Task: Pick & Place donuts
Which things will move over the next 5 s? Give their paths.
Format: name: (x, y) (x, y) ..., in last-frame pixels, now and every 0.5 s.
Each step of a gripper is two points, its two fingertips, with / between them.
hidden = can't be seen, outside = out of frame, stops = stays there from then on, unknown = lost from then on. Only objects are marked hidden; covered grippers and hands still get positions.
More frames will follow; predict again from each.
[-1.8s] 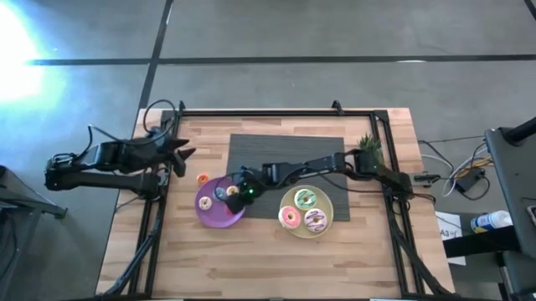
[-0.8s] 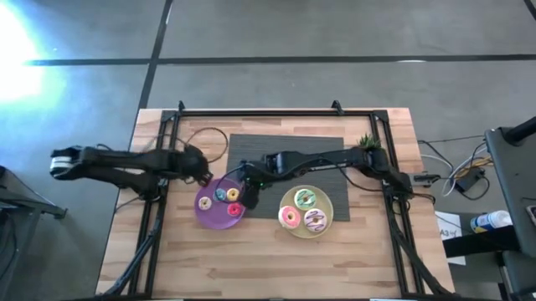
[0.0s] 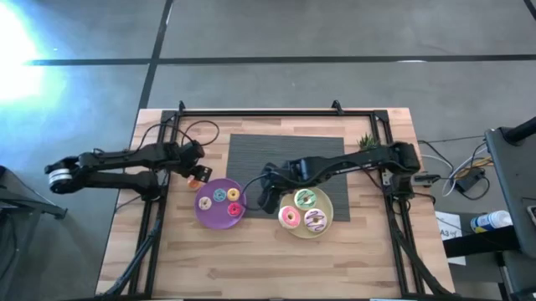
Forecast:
small coral-frosted donut: (194, 181) (194, 183) (198, 181) (202, 176) (227, 151) (234, 145) (247, 148) (247, 148) (247, 152) (241, 179) (227, 199)
robot's left gripper: (196, 171)/(203, 174) (184, 176)/(191, 179) (188, 183)/(194, 184) (196, 177)/(197, 177) (224, 150)/(224, 150) (231, 142)/(231, 142) (245, 145)/(245, 145) (245, 147)/(245, 147) (237, 143)/(242, 149) (213, 163)/(220, 168) (197, 171)/(204, 174)
robot's right gripper: (264, 194)/(270, 186) (263, 193)/(269, 186) (262, 192)/(267, 184) (262, 192)/(267, 183) (253, 176)/(259, 168) (244, 156)/(249, 146) (244, 153)/(250, 144) (248, 151)/(249, 148) (250, 149)/(251, 149) (247, 180)/(247, 180) (223, 208)/(223, 208)

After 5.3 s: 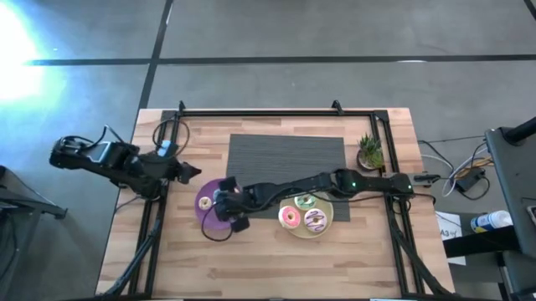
robot's left gripper: (194, 168)/(200, 170) (191, 165)/(196, 167) (191, 165)/(196, 167) (191, 164)/(196, 167) (193, 164)/(198, 167) (193, 161)/(198, 165) (192, 161)/(197, 165) (207, 153)/(212, 158) (218, 149)/(222, 153) (214, 144)/(219, 148) (211, 143)/(216, 147)
robot's right gripper: (222, 205)/(222, 205) (225, 208)/(225, 208) (224, 216)/(221, 208) (226, 216)/(223, 206) (229, 207)/(229, 197) (258, 204)/(261, 195) (310, 172)/(316, 167) (319, 181)/(321, 175) (338, 173)/(338, 167) (341, 169)/(341, 163) (341, 167)/(342, 161)

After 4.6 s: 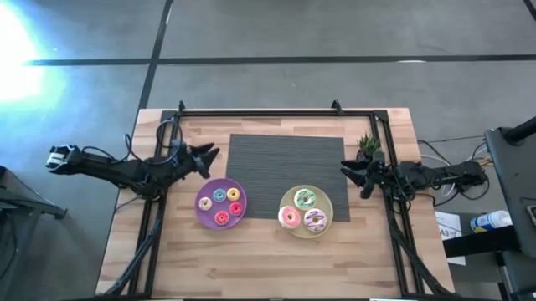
robot's left gripper: (213, 144)/(218, 148) (211, 143)/(216, 147) (211, 143)/(216, 147) (211, 143)/(216, 147) (205, 139)/(209, 142) (194, 132)/(196, 134) (185, 132)/(186, 134) (199, 146)/(203, 154) (211, 162)/(212, 172) (212, 174)/(212, 184) (212, 175)/(211, 185)
robot's right gripper: (340, 169)/(341, 163) (341, 164)/(342, 158) (343, 152)/(345, 147) (342, 153)/(345, 148) (338, 173)/(338, 164) stops

